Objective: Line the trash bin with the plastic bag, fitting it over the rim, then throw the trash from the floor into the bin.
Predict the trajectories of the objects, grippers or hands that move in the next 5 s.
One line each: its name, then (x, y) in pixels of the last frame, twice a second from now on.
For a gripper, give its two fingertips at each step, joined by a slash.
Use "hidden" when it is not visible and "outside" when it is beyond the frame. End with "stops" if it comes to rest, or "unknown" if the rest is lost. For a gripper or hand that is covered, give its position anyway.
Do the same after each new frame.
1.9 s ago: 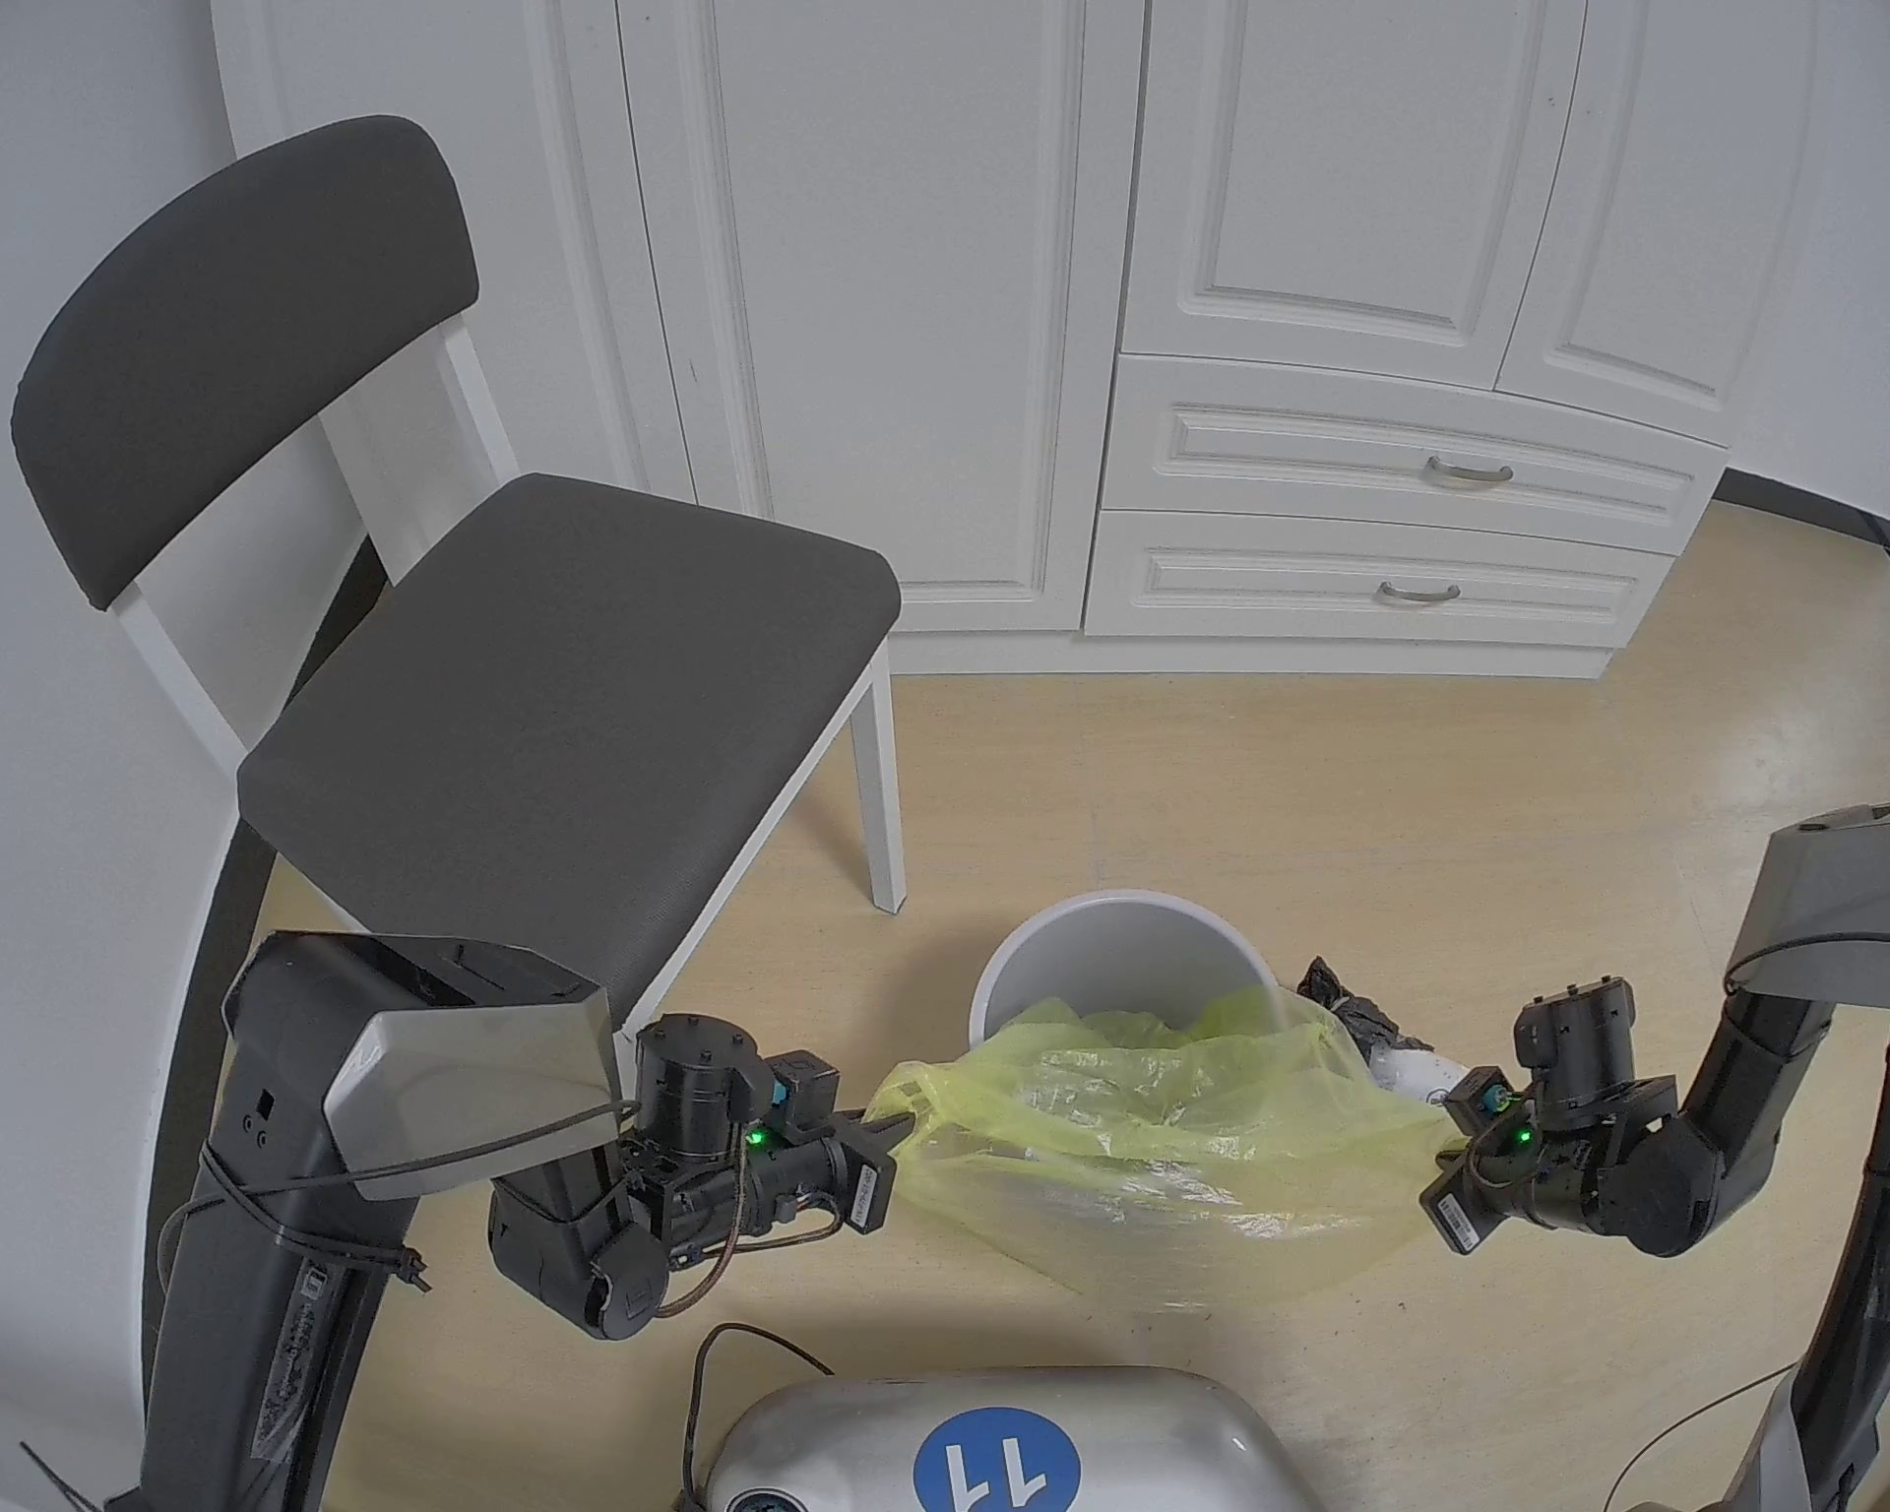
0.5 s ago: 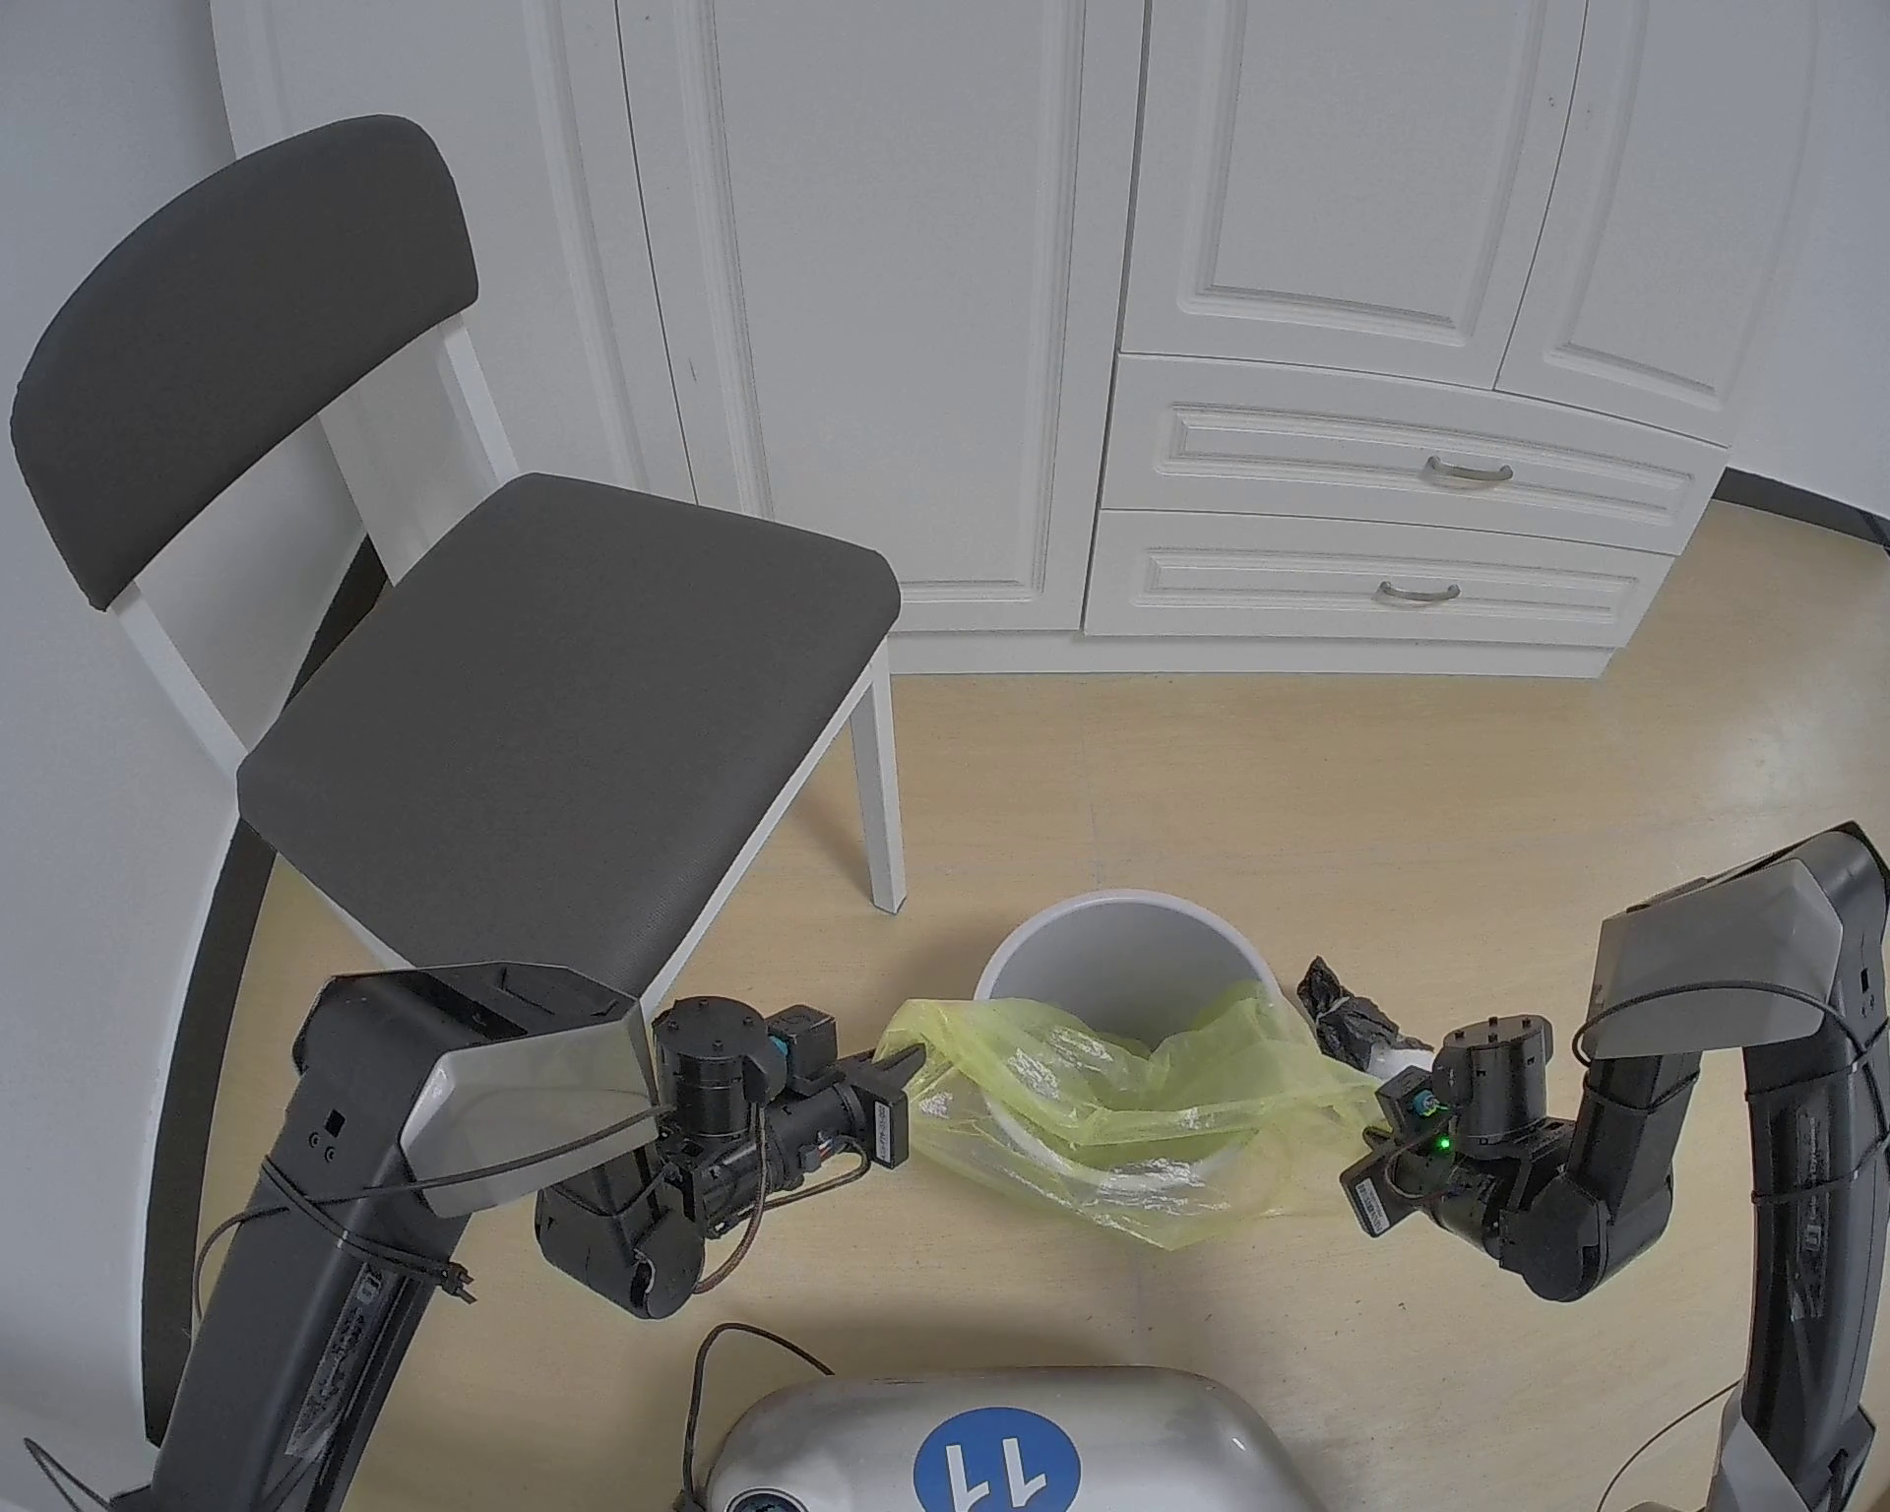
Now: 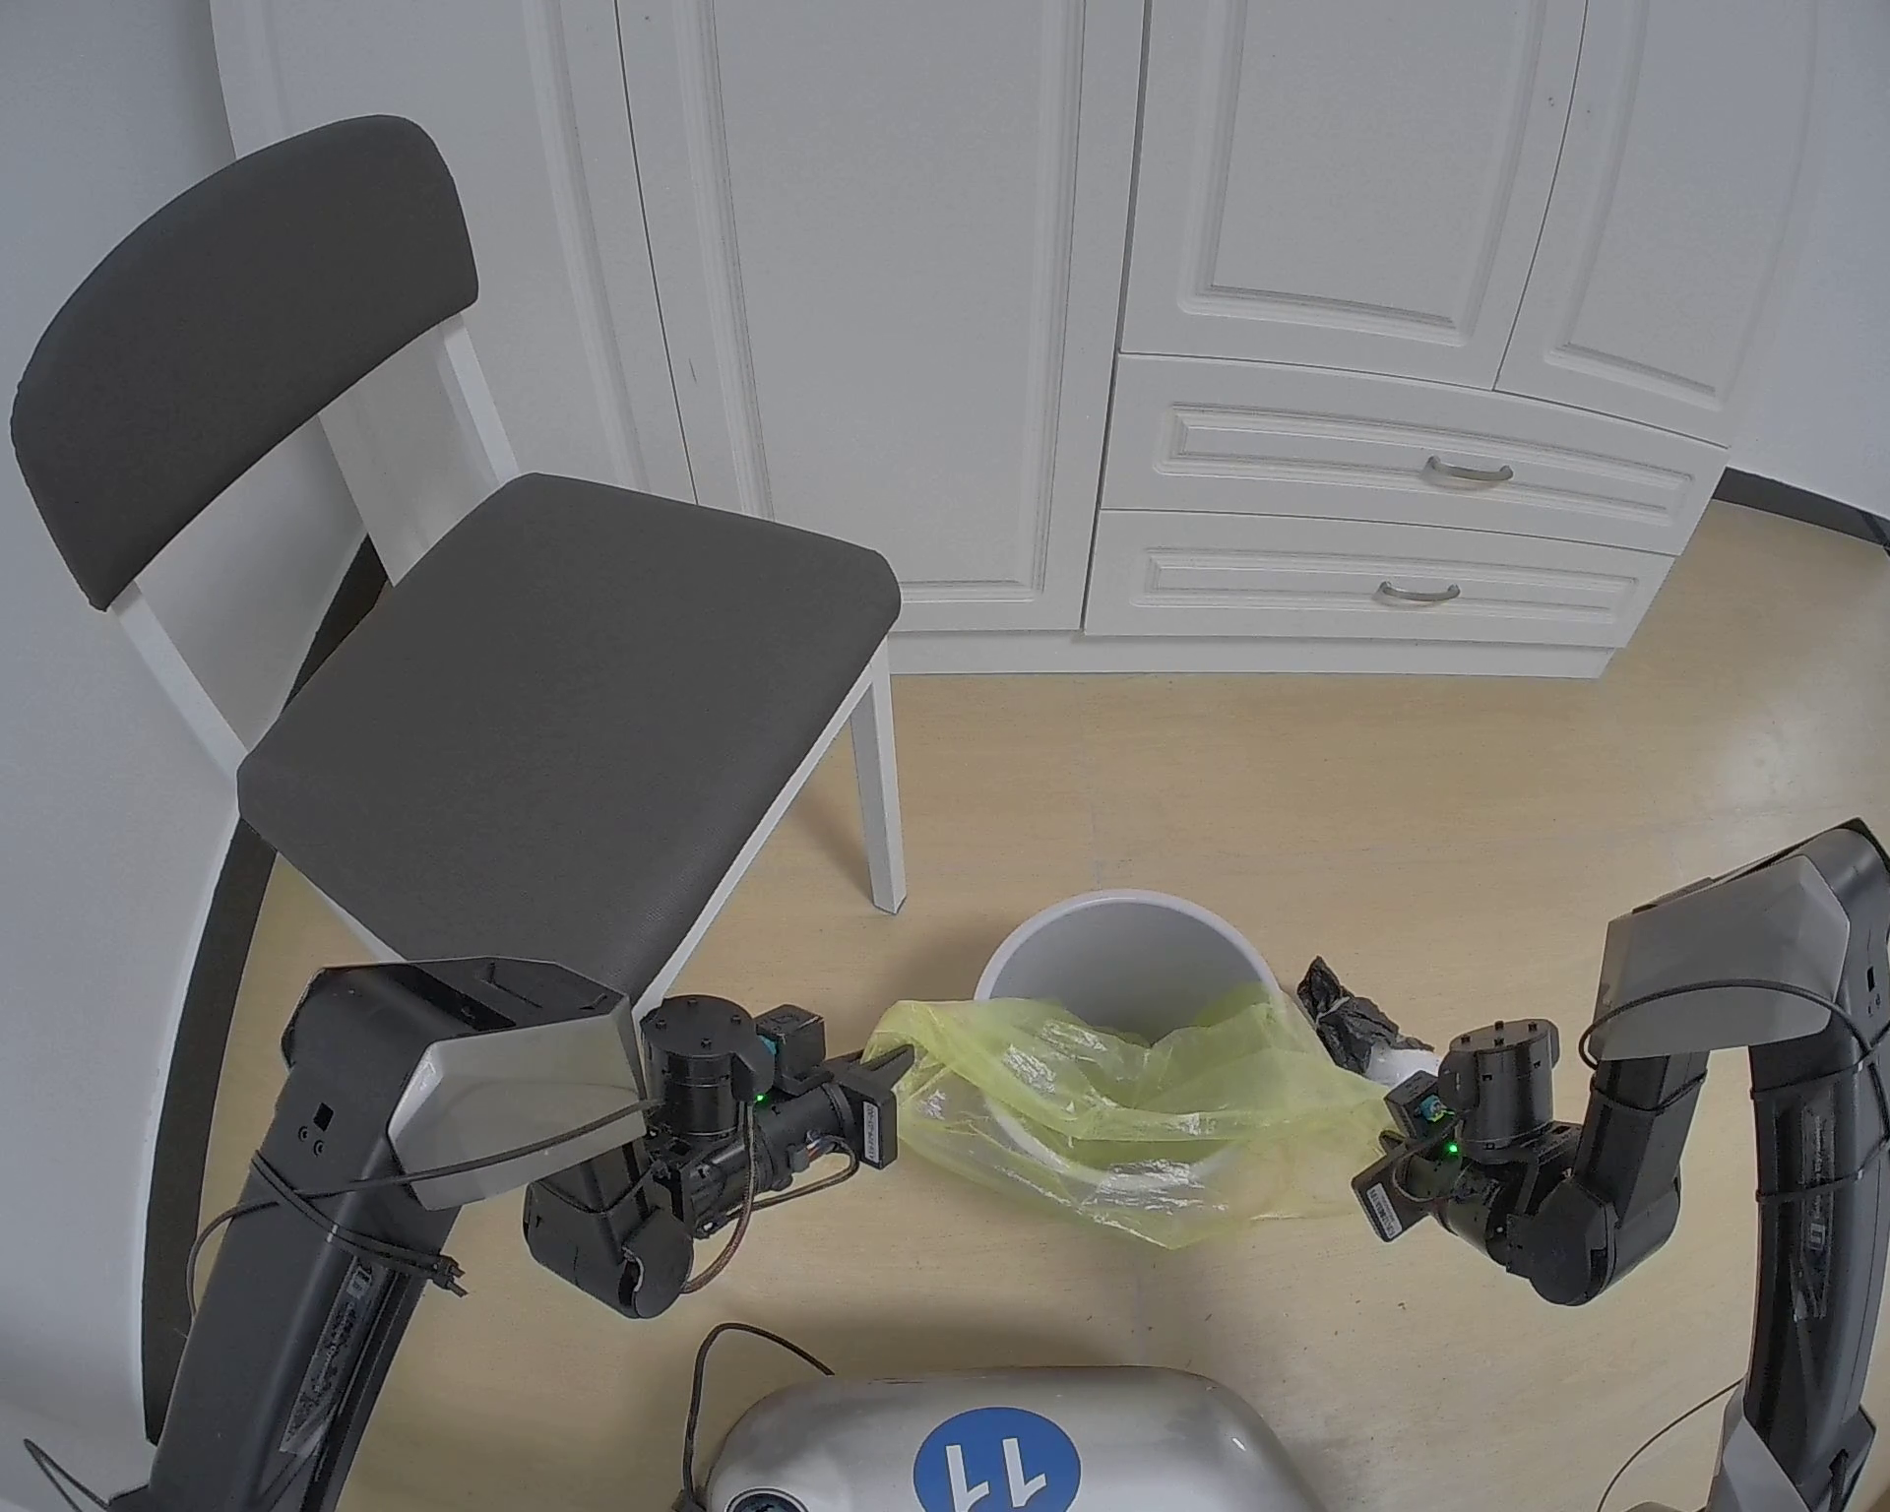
robot's left gripper: (903, 1056)/(909, 1058) (902, 1057)/(909, 1059) (901, 1056)/(907, 1058) (900, 1060)/(906, 1062) (900, 1058)/(906, 1060) (899, 1056)/(905, 1058) (898, 1057)/(904, 1059) (897, 1056)/(903, 1058) (896, 1052)/(903, 1054) (868, 1057)/(926, 1080) (836, 1046)/(946, 1092)
robot's right gripper: (1389, 1138)/(1394, 1134) (1378, 1109)/(1384, 1106) (1348, 1109)/(1352, 1107) (1353, 1109)/(1357, 1107) (1320, 1152)/(1406, 1100) (1363, 1145)/(1428, 1081) (1394, 1113)/(1442, 1067) (1392, 1050)/(1449, 1017) (1266, 1021)/(1382, 975) (1198, 1040)/(1315, 949) (1199, 1080)/(1264, 950)

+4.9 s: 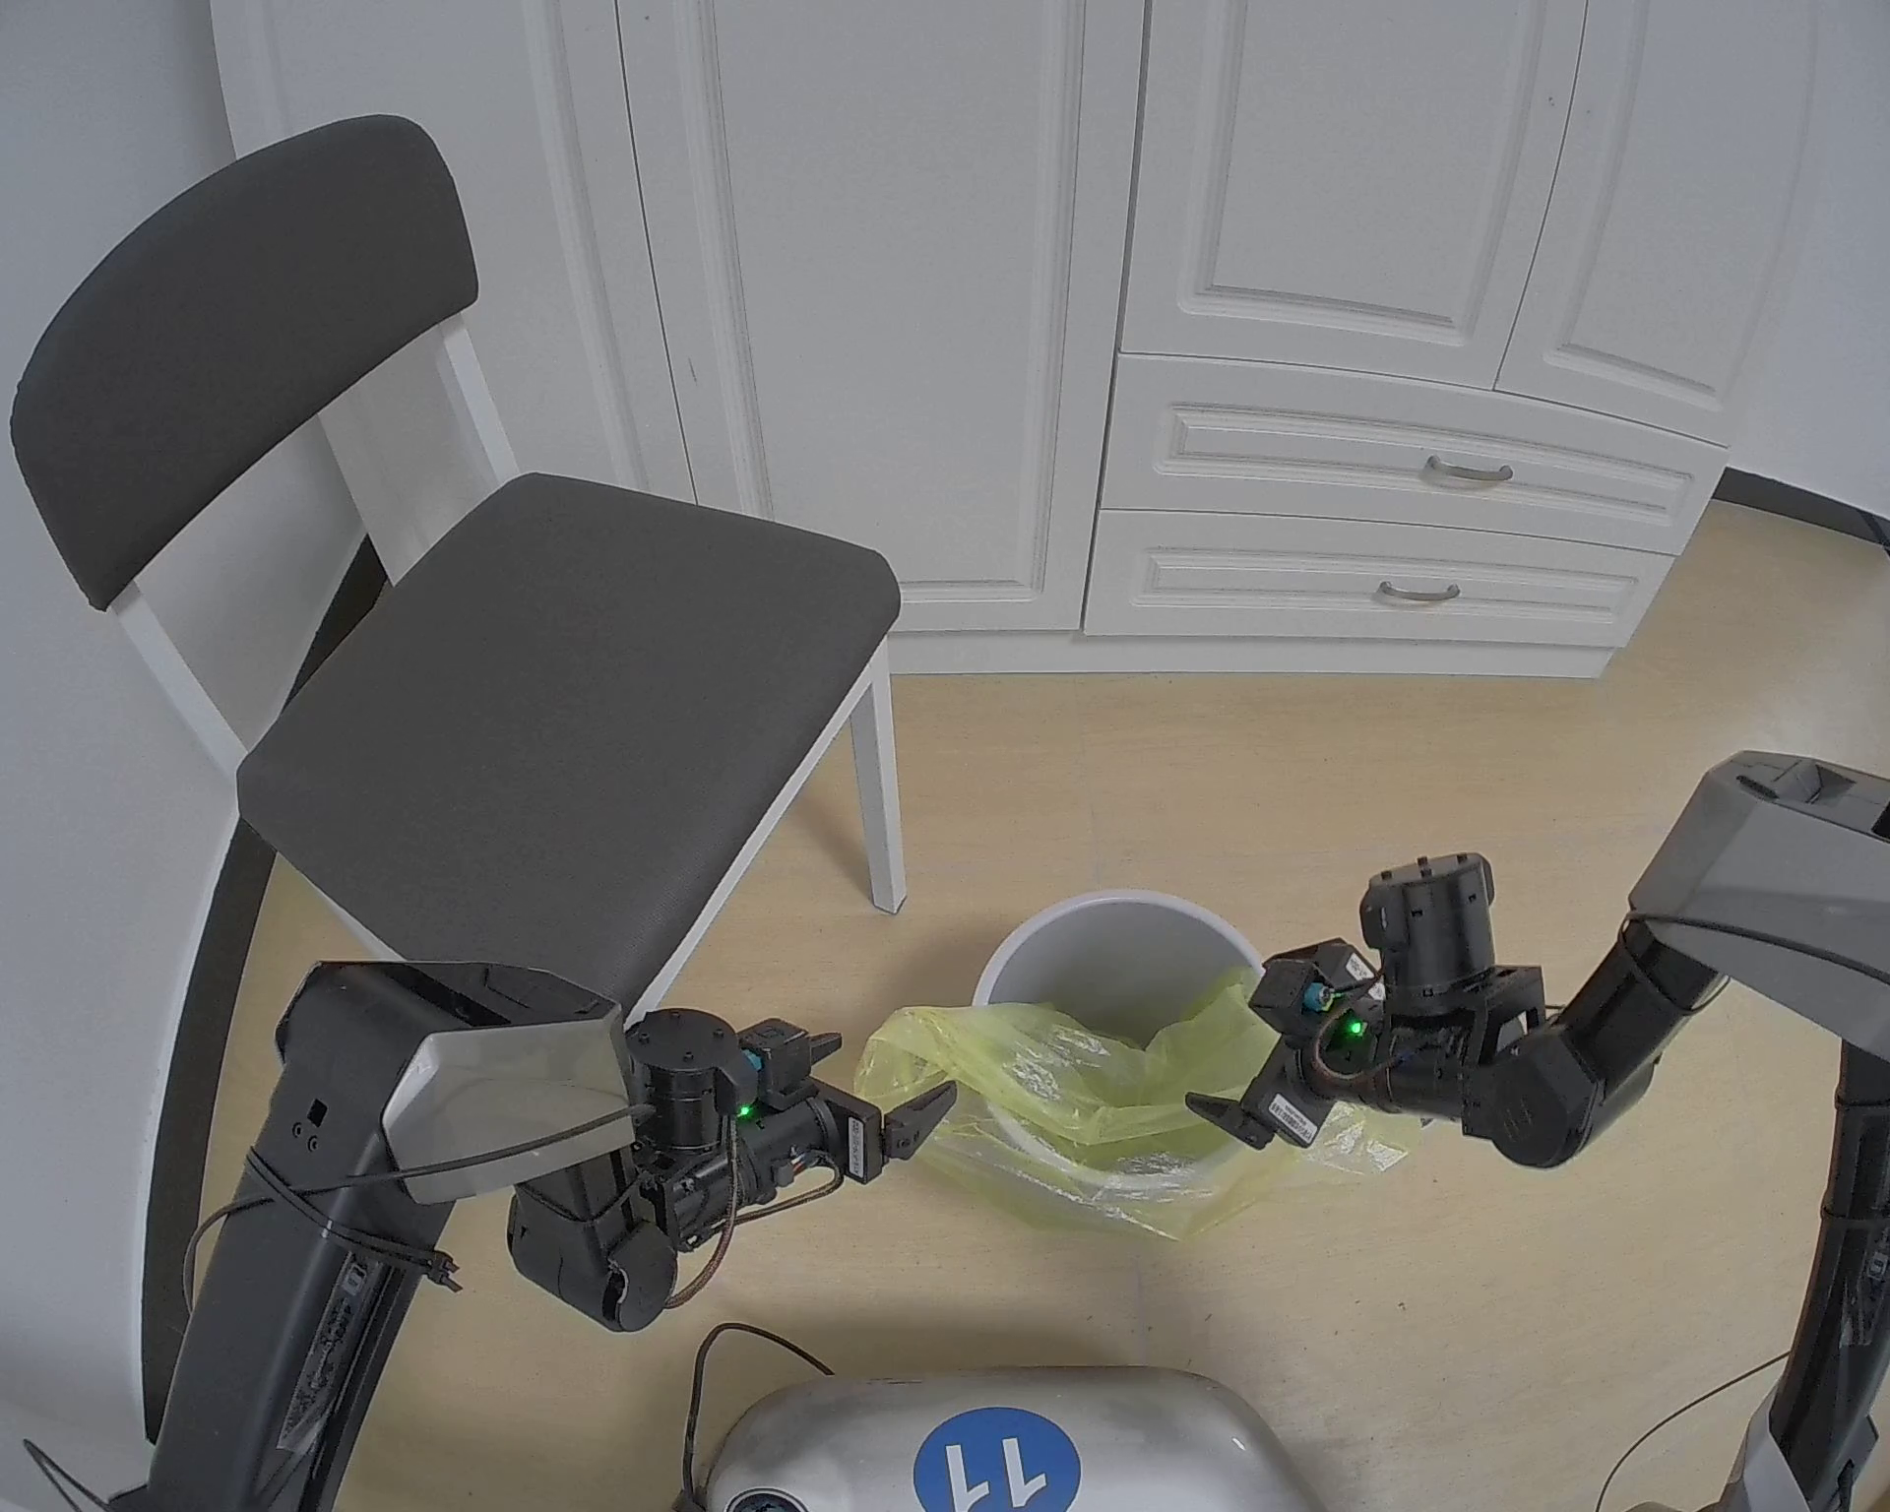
yellow plastic bag: (1131, 1099) (1131, 1099) (1131, 1099) (1131, 1099) (1131, 1098) (1131, 1096) (1127, 1068) (1122, 1034) stops
robot's left gripper: (838, 1048)/(948, 1093) (834, 1048)/(944, 1094) (835, 1046)/(945, 1092) (834, 1047)/(944, 1092) (834, 1049)/(943, 1094) (834, 1051)/(944, 1095) (835, 1050)/(944, 1095) (833, 1029)/(945, 1074) (839, 1009)/(953, 1055) stops
robot's right gripper: (1196, 1096)/(1270, 971) (1203, 1090)/(1263, 960) (1189, 1140)/(1242, 1015) (1193, 1139)/(1247, 1010) (1224, 1154)/(1275, 1023) (1220, 1101)/(1252, 1028) (1233, 987)/(1237, 982) (1216, 880)/(1222, 878) (1201, 894)/(1206, 893) (1201, 863)/(1207, 862) (1153, 878)/(1257, 864)

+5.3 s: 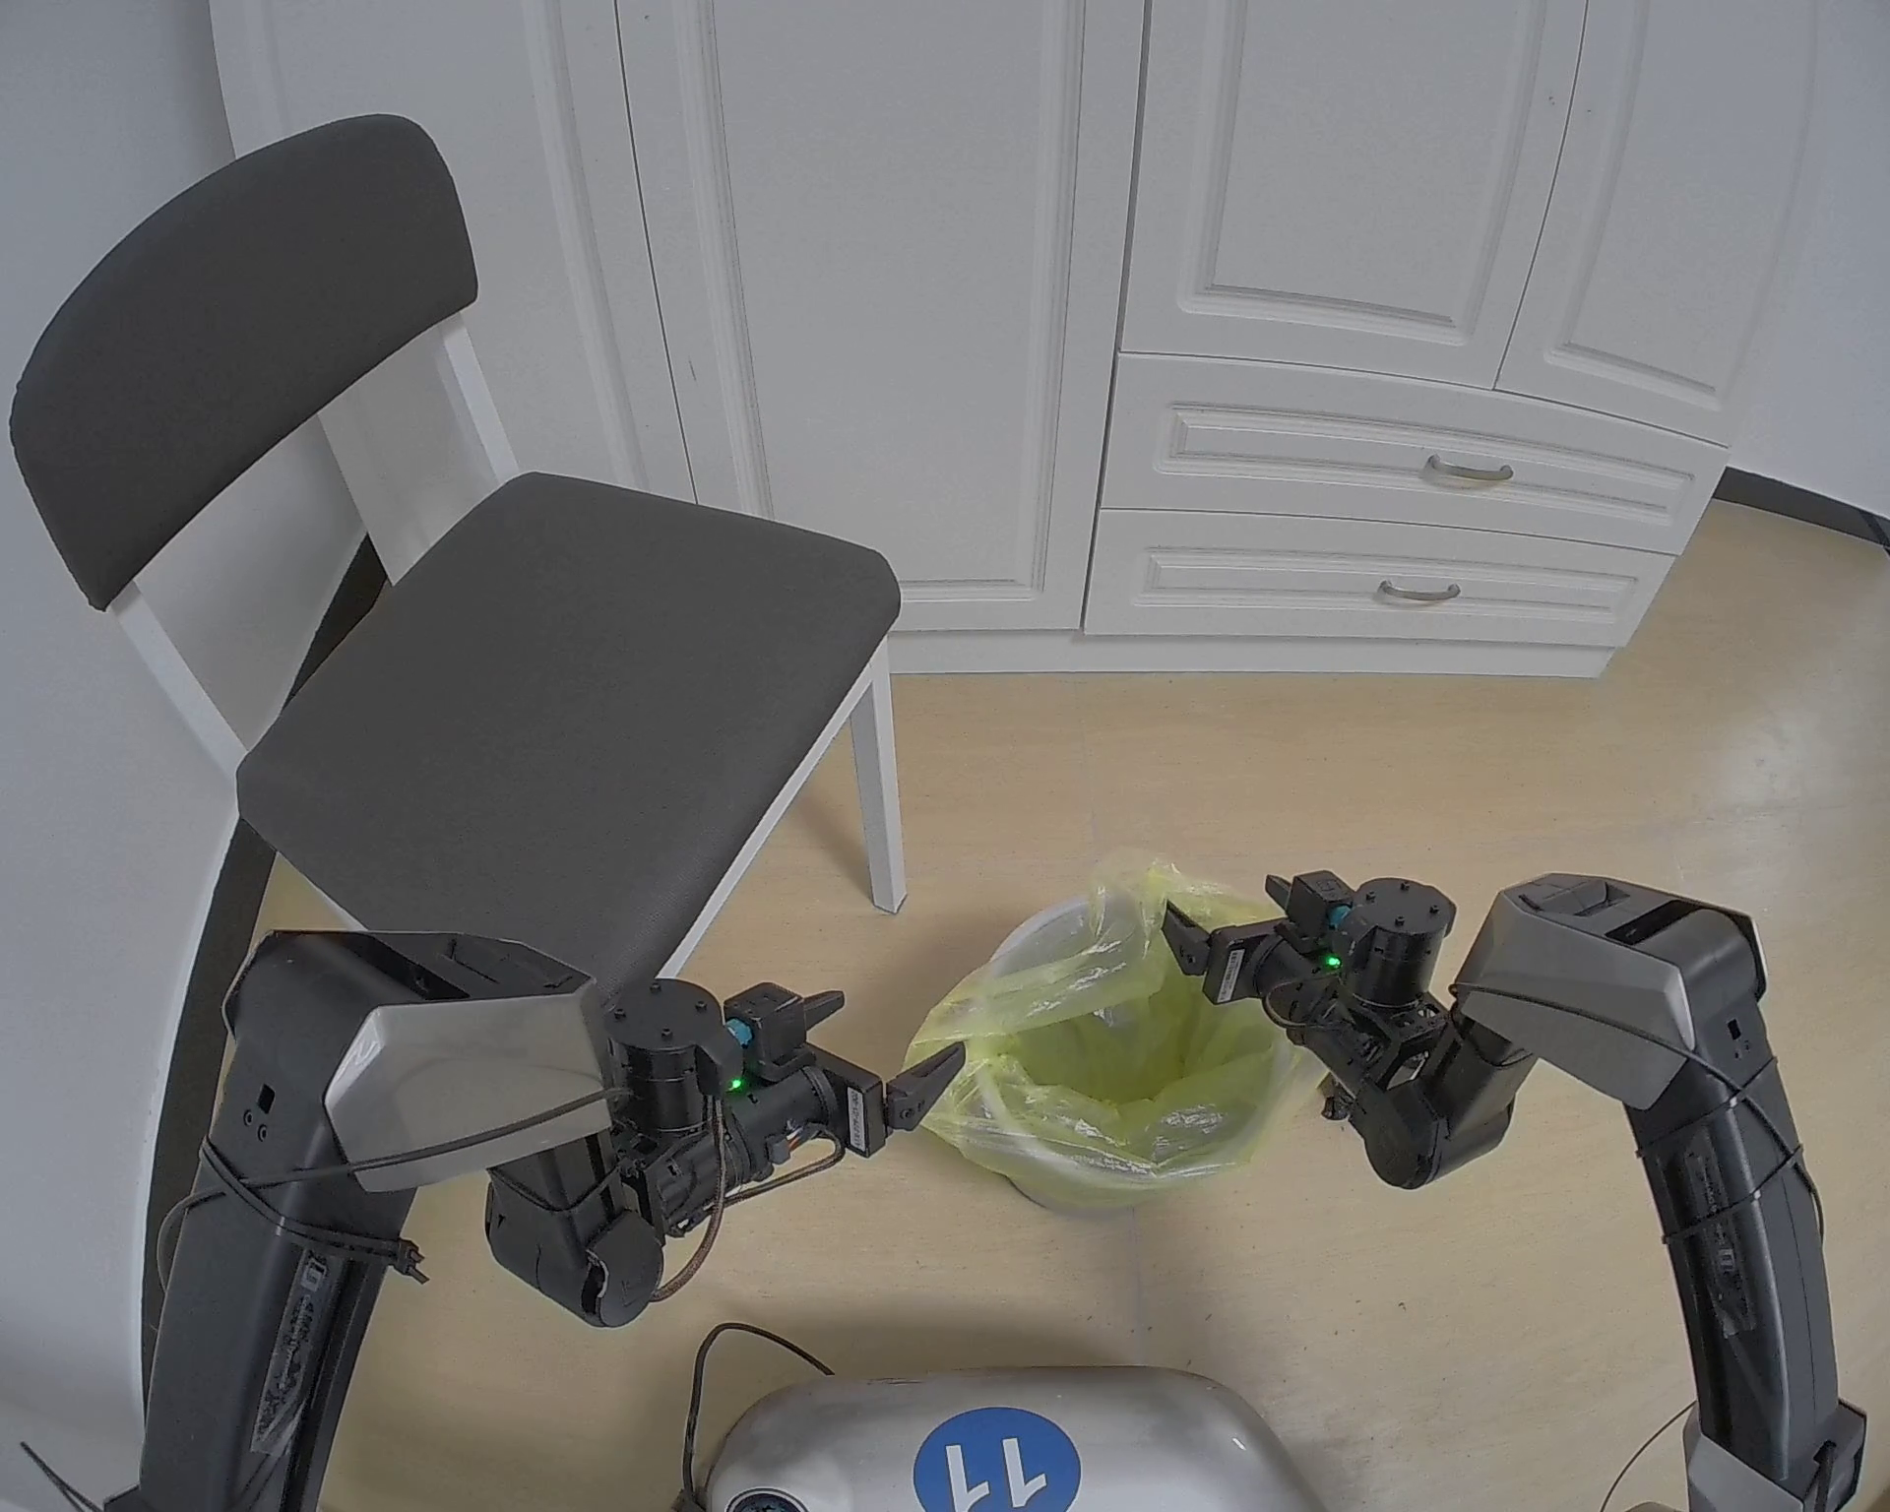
robot's left gripper: (841, 1006)/(956, 1055) (838, 1000)/(956, 1054) (846, 996)/(967, 1052) (844, 979)/(973, 1034) (835, 980)/(972, 1030) (838, 972)/(976, 1023) (826, 1001)/(967, 1043) (864, 994)/(1007, 1038) (885, 973)/(1028, 1020) (863, 973)/(998, 1023) (899, 985)/(1026, 1035)
robot's right gripper: (1162, 903)/(1268, 884) (1183, 913)/(1292, 878) (1209, 918)/(1322, 867) (1254, 998)/(1370, 947) (1260, 928)/(1381, 885) (1257, 960)/(1377, 916) (1250, 969)/(1370, 926) (1234, 993)/(1354, 950) (1229, 988)/(1348, 946) stops

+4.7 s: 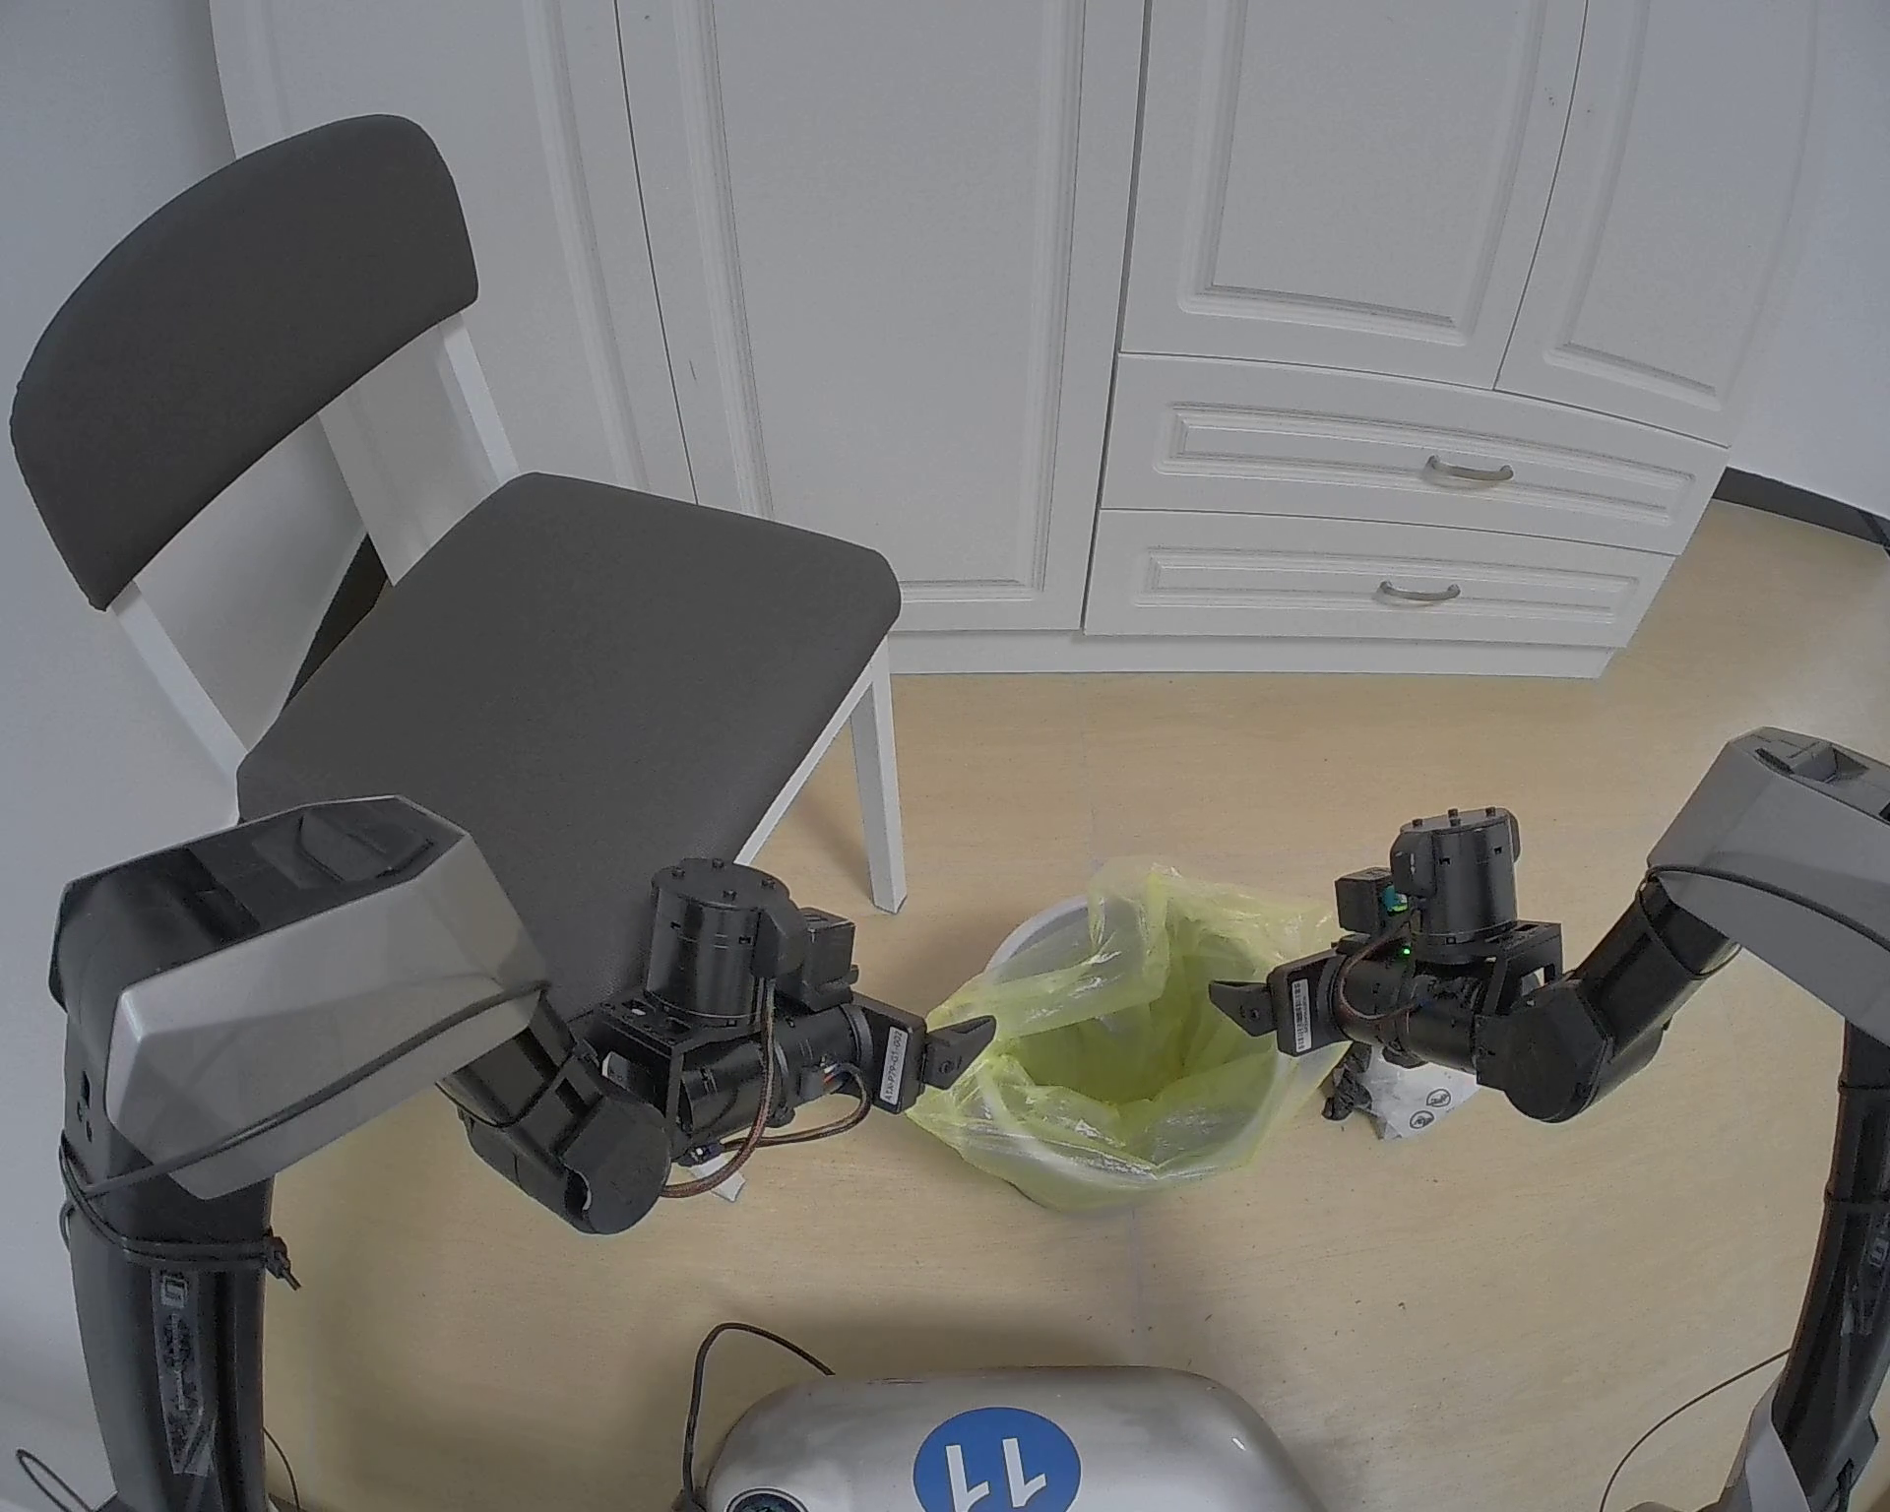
robot's left gripper: (855, 982)/(985, 1030) (917, 1004)/(1042, 1061) (933, 997)/(1054, 1055) (894, 948)/(1014, 995) (875, 931)/(995, 973) (860, 911)/(980, 949) (851, 892)/(972, 928) (857, 867)/(976, 895) (851, 864)/(966, 875) (822, 908)/(933, 917) (809, 921)/(925, 938)
robot's right gripper: (1219, 988)/(1335, 951) (1236, 964)/(1348, 941) (1230, 950)/(1339, 940) (1235, 923)/(1341, 923) (1241, 900)/(1345, 909) (1240, 885)/(1343, 902) (1246, 886)/(1348, 903) (1244, 885)/(1345, 905) (1248, 887)/(1342, 916) (1246, 911)/(1339, 940) (1261, 887)/(1355, 918)

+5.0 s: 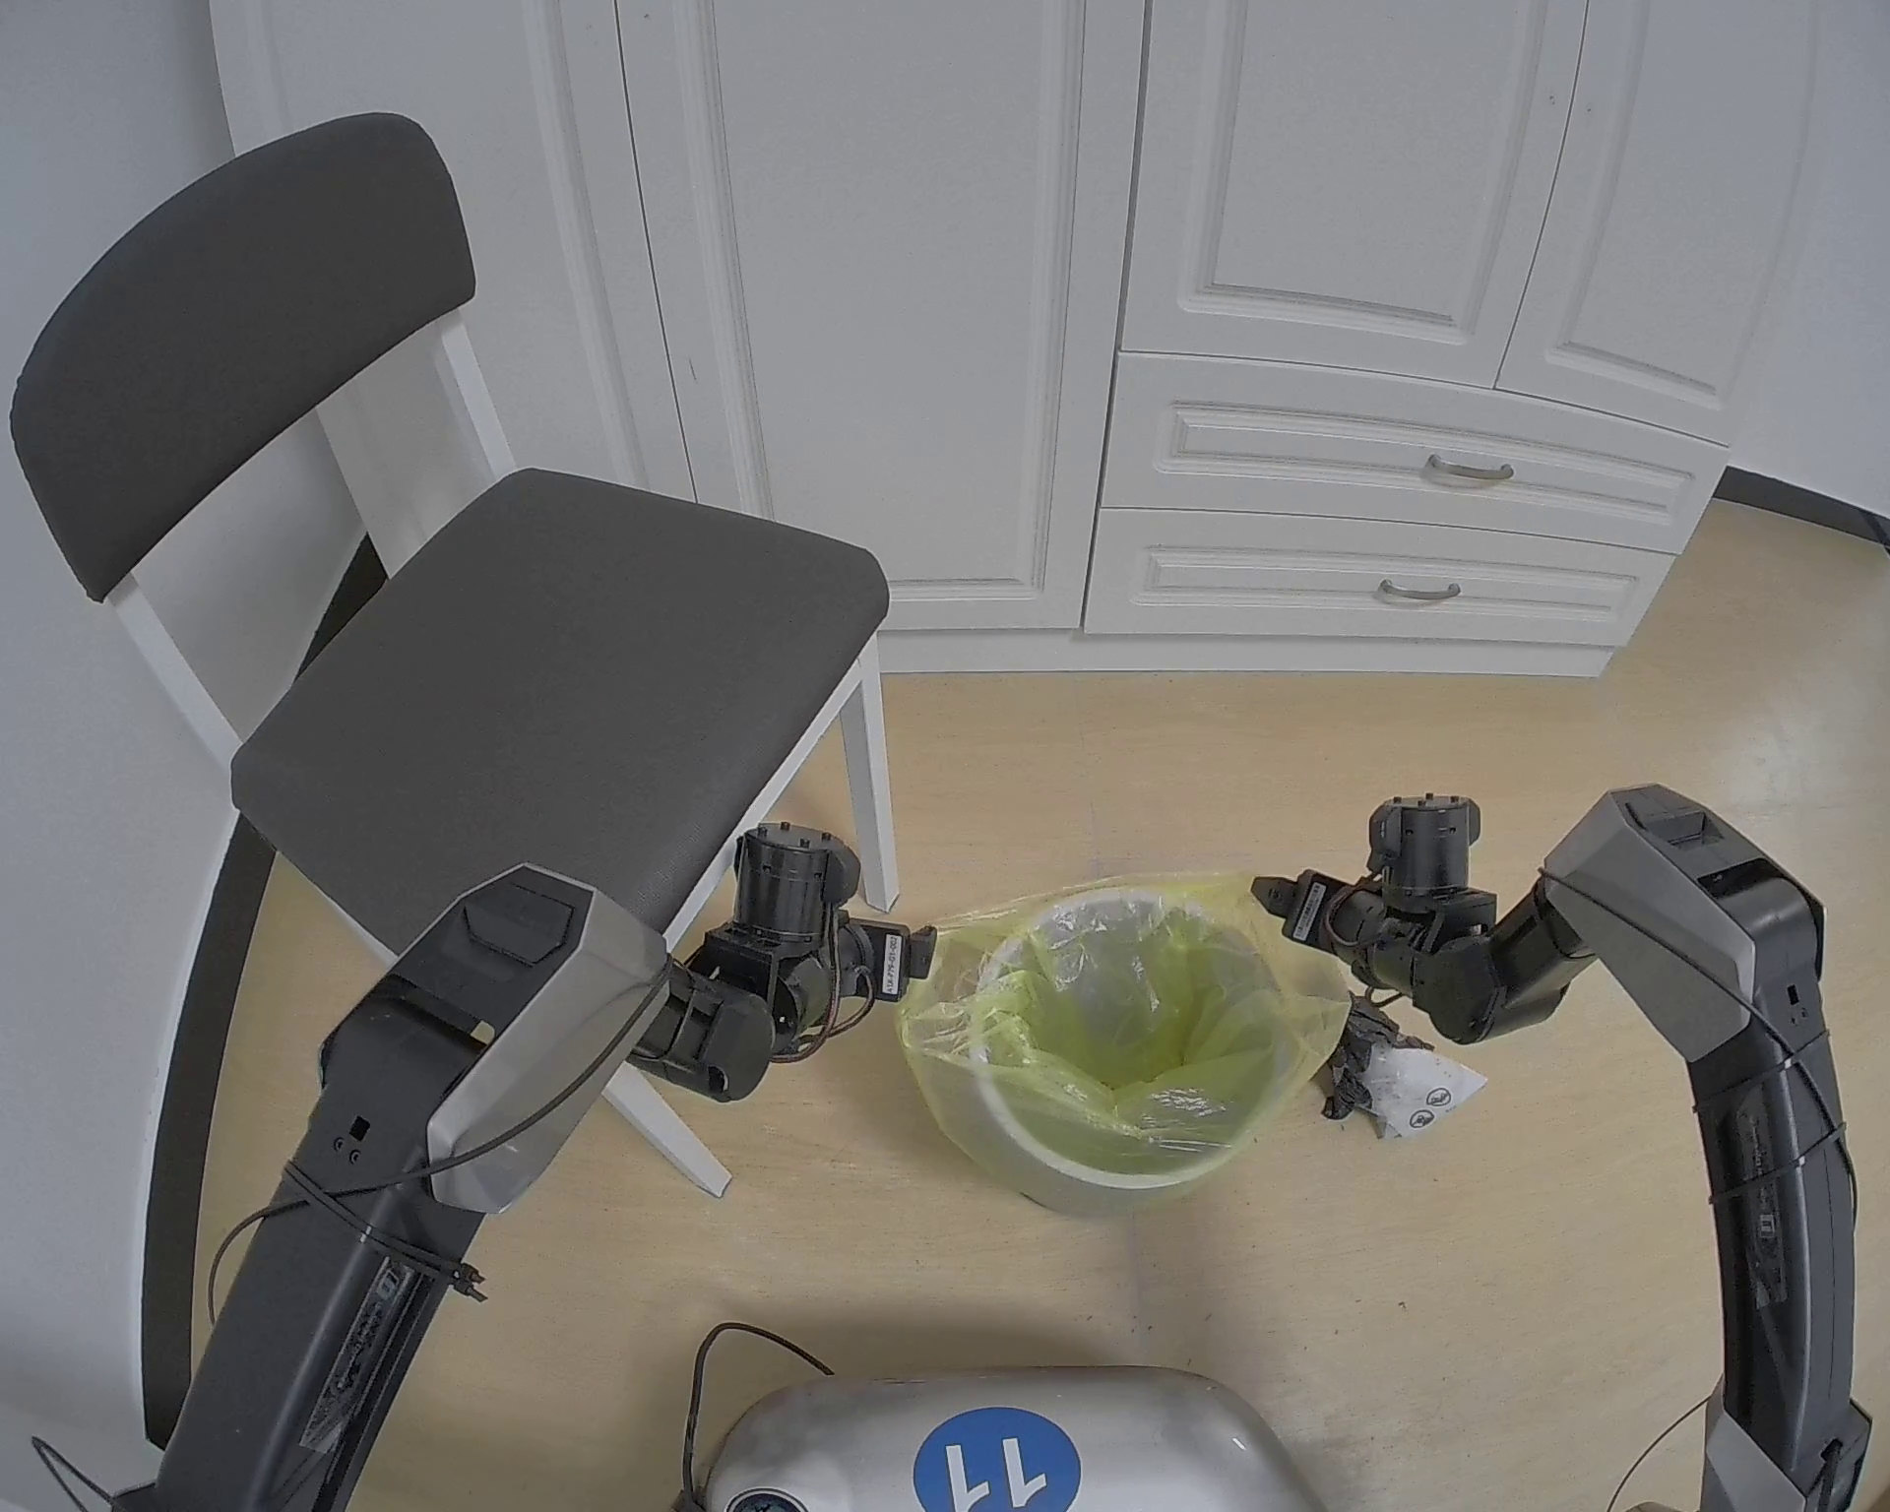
robot's left gripper: (809, 921)/(925, 938) (805, 911)/(930, 934) (799, 904)/(925, 929) (775, 914)/(904, 941) (777, 946)/(901, 972) (783, 971)/(899, 994) (742, 972)/(857, 993) (762, 941)/(895, 978) (852, 881)/(987, 920) (846, 898)/(970, 927) (817, 943)/(932, 966)
robot's right gripper: (1261, 887)/(1355, 918) (1283, 887)/(1384, 910) (1285, 937)/(1377, 964) (1307, 903)/(1400, 930) (1304, 967)/(1398, 983) (1286, 997)/(1380, 1017) (1276, 1016)/(1371, 1033) (1286, 1003)/(1380, 1023) (1287, 999)/(1382, 1021) (1285, 986)/(1379, 1010) (1285, 983)/(1380, 1006)

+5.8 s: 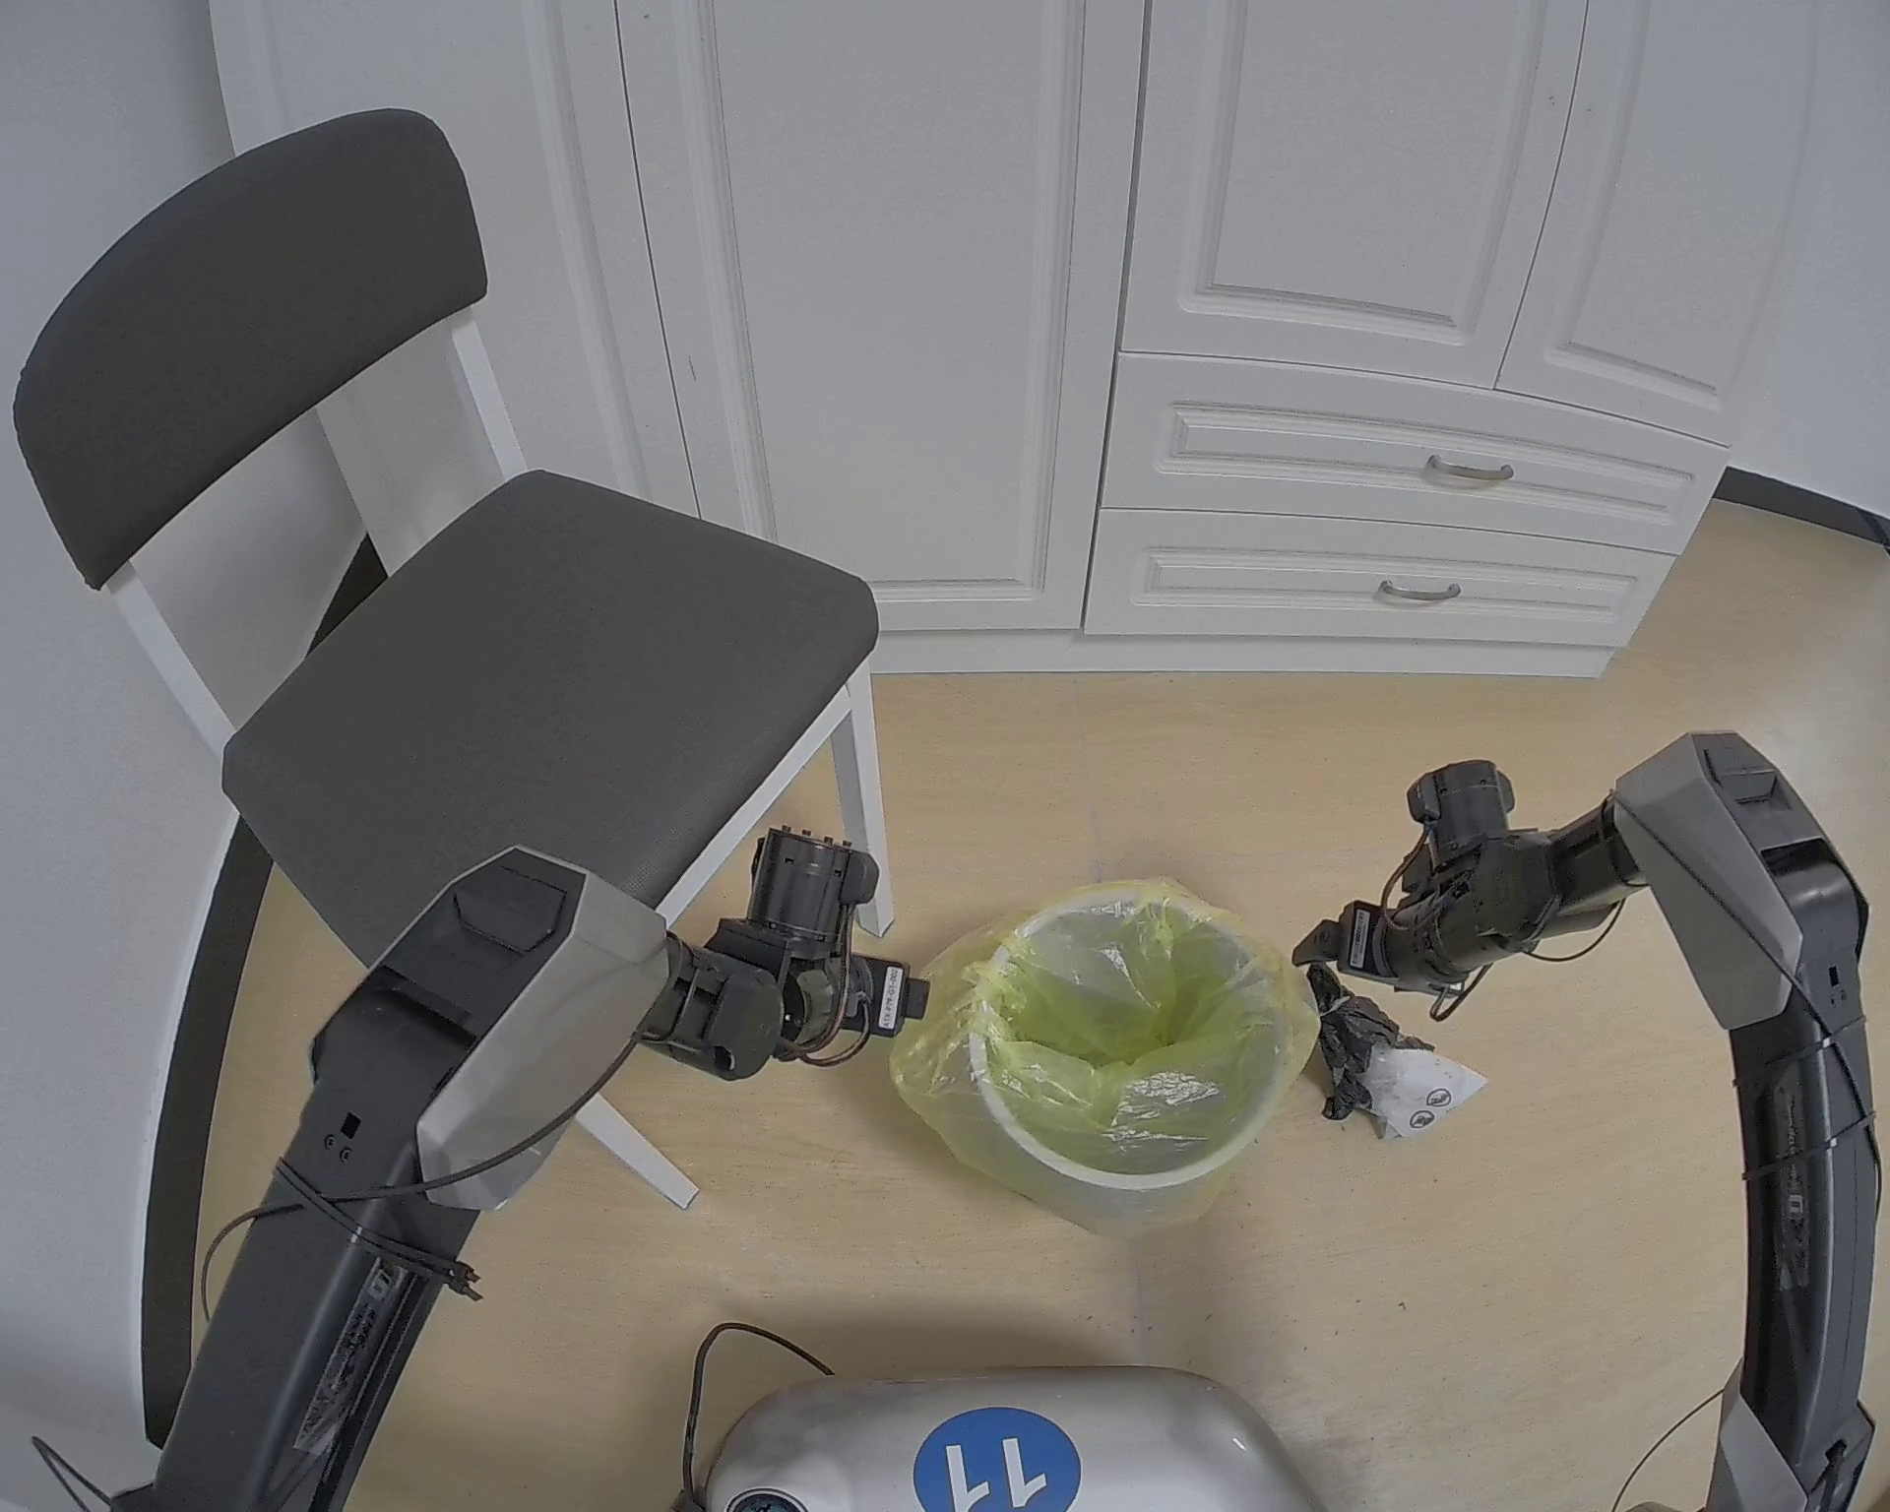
yellow plastic bag: (1107, 1051) (1107, 1053) (1107, 1059) (1107, 1067) (1107, 1075) (1114, 1082) stops
robot's left gripper: (801, 972)/(919, 993) (758, 1014)/(891, 1040) (777, 1028)/(929, 1071) (771, 1047)/(930, 1102) (770, 1057)/(932, 1118) (771, 1057)/(931, 1116) (775, 1044)/(935, 1101) (770, 1044)/(930, 1101) (765, 1035)/(924, 1089) (768, 1031)/(928, 1085) (778, 1042)/(934, 1095)
robot's right gripper: (1303, 961)/(1399, 984) (1245, 931)/(1352, 935) (1142, 1023)/(1148, 1022) (1160, 1140)/(1166, 1139) (1203, 1166)/(1209, 1163) (1255, 1129)/(1261, 1127) (1248, 1083)/(1254, 1082) (1291, 978)/(1297, 977) (1293, 977)/(1385, 979) (1277, 1022)/(1369, 1024) (1262, 1034)/(1355, 1030)

